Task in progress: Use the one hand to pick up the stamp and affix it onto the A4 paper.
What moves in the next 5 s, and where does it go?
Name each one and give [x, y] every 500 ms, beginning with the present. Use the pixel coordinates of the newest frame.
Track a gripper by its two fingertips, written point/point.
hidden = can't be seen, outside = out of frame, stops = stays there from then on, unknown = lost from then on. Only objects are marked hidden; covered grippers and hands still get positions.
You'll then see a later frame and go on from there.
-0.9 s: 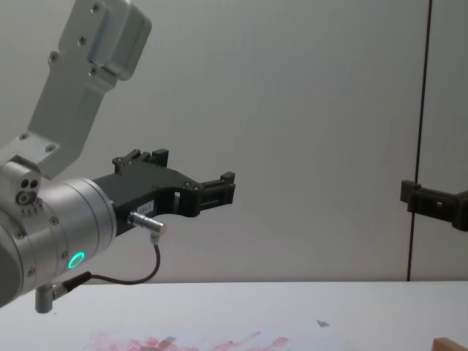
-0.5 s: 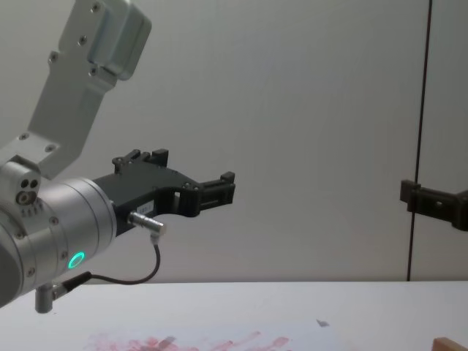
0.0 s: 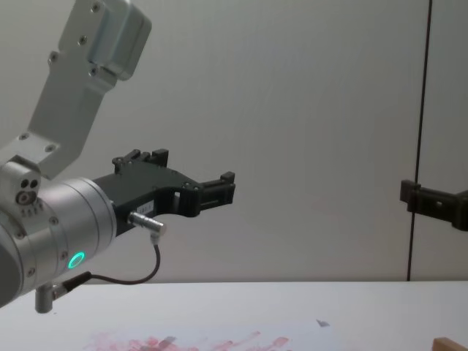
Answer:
wooden block stamp: [450, 349] [450, 349] [450, 349] [450, 349] [450, 349] [450, 349] [450, 349] [448, 345] [417, 321] [346, 305] [299, 329]
right gripper: [406, 190]/[467, 188] [444, 195]/[467, 192] outside outside [457, 337]/[467, 331] [431, 350]/[467, 344] [434, 350]/[463, 345] [434, 344]/[457, 339] [406, 310]/[425, 305] [336, 294]/[355, 288] [289, 326]/[308, 318]

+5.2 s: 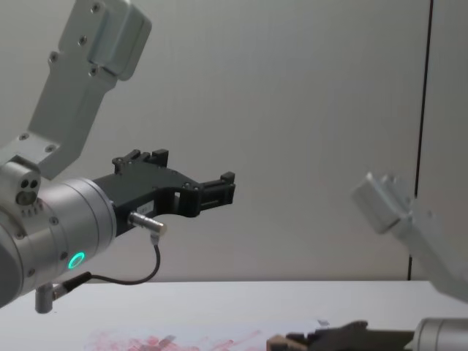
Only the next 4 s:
wooden block stamp: [287, 350] hidden [282, 341] [326, 286] [407, 285] [447, 319] [441, 339] [435, 347] [435, 347]
right gripper: [276, 350]/[295, 342] [274, 350]/[292, 350] [273, 341]/[292, 333] [317, 279]/[336, 271] [398, 276]/[417, 269] [437, 313]/[455, 303] [430, 336]/[448, 326] [417, 348]/[443, 335] [407, 350]/[448, 334]

